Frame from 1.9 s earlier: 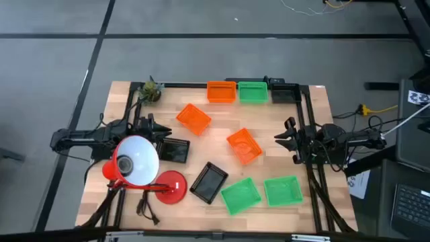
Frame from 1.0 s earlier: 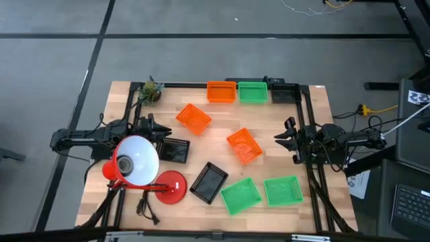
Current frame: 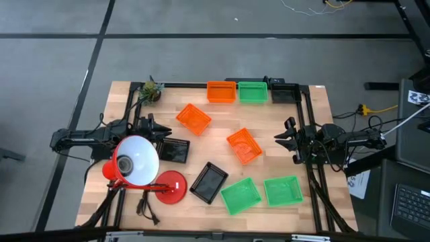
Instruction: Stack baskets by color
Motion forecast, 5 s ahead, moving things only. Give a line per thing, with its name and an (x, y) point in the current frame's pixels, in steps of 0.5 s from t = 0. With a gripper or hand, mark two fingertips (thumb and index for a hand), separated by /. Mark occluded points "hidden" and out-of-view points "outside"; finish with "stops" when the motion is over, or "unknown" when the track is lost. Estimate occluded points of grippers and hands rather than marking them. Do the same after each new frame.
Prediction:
robot's right gripper: (275, 141)/(274, 137) (276, 141)/(275, 138) (292, 151)/(289, 148) (274, 153)/(273, 151) (275, 172)/(273, 169) (277, 186)/(276, 183) (275, 177)/(275, 174) (275, 176)/(275, 173) (273, 176)/(273, 172) (275, 182)/(274, 175) (277, 184)/(276, 177)

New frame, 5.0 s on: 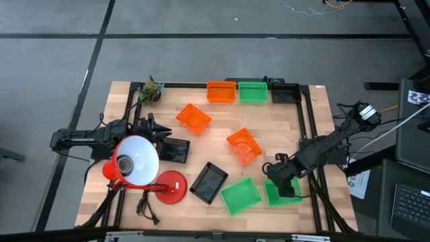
green plastic basket: (283, 191) (281, 192) (282, 180) (248, 128) (254, 87) (256, 84) (257, 88) (255, 89) stops
human hand: outside outside outside outside (300, 235)/(291, 222) (300, 225)/(294, 212) (298, 222)/(291, 207) (293, 224)/(286, 207) (286, 227)/(281, 208) outside outside
robot's right gripper: (277, 184)/(276, 177) (280, 184)/(280, 184) (282, 169)/(282, 169) (255, 110)/(255, 110) (258, 71)/(258, 71) (256, 75)/(256, 75) (257, 78)/(257, 77) (257, 79)/(257, 75) (254, 73)/(254, 70) (251, 77)/(251, 74) (252, 103)/(252, 100)

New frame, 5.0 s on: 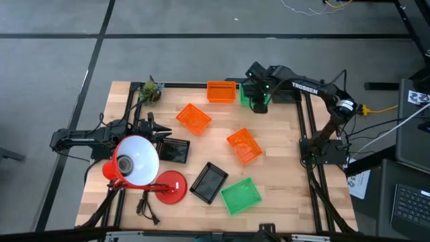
robot's right gripper: (252, 103)/(252, 100) (251, 110)/(251, 107) (251, 104)/(251, 102) (247, 113)/(247, 110) (238, 133)/(237, 131) (232, 147)/(231, 144) (247, 133)/(248, 130) (253, 138)/(255, 136) (251, 135)/(253, 132) (234, 143)/(235, 140) (252, 158)/(253, 155)

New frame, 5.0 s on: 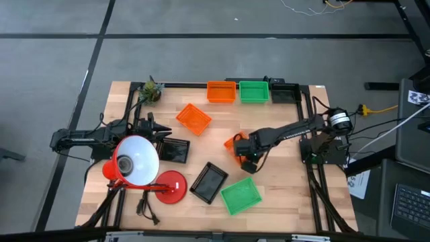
orange plastic basket: (241, 149) (249, 135) (248, 128) (244, 125) (240, 124) (236, 124) (232, 121) stops
robot's right gripper: (252, 158)/(253, 155) (252, 131)/(253, 128) (240, 117)/(242, 115) (234, 130)/(235, 127) (222, 113)/(224, 111) (234, 127)/(236, 125) (224, 117)/(226, 115) (226, 123)/(227, 120) (231, 125)/(231, 122) (238, 131)/(238, 126) (238, 133)/(237, 127)

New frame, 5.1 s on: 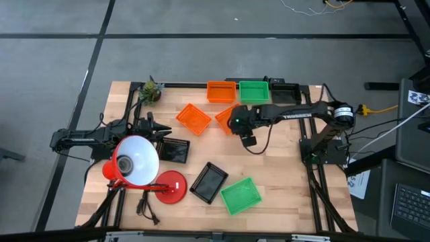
orange plastic basket: (231, 119) (234, 119) (230, 100) (223, 74) (223, 78) (225, 82) (225, 84) (224, 89) stops
robot's right gripper: (239, 132)/(237, 125) (237, 130)/(236, 125) (232, 122)/(232, 122) (221, 73)/(221, 73) (220, 85)/(220, 85) (222, 93)/(222, 93) (223, 94)/(223, 92) (223, 94)/(224, 89) (211, 119)/(210, 113) (195, 132)/(194, 126) (193, 134)/(193, 129)

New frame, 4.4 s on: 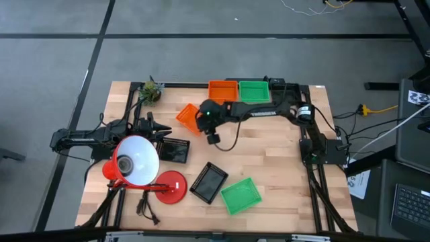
orange plastic basket: (193, 119) (198, 120) (202, 121) (208, 122) (216, 124) (216, 124) (218, 126) (214, 108) (217, 102) (220, 96) (223, 91)
robot's right gripper: (199, 131)/(198, 126) (193, 134)/(193, 129) (201, 134)/(201, 129) (219, 139)/(219, 134) (226, 135)/(226, 130) (219, 139)/(219, 134) (222, 141)/(222, 138) (220, 119)/(220, 118) (229, 96)/(229, 96) (226, 97)/(226, 97) (226, 99)/(226, 95)

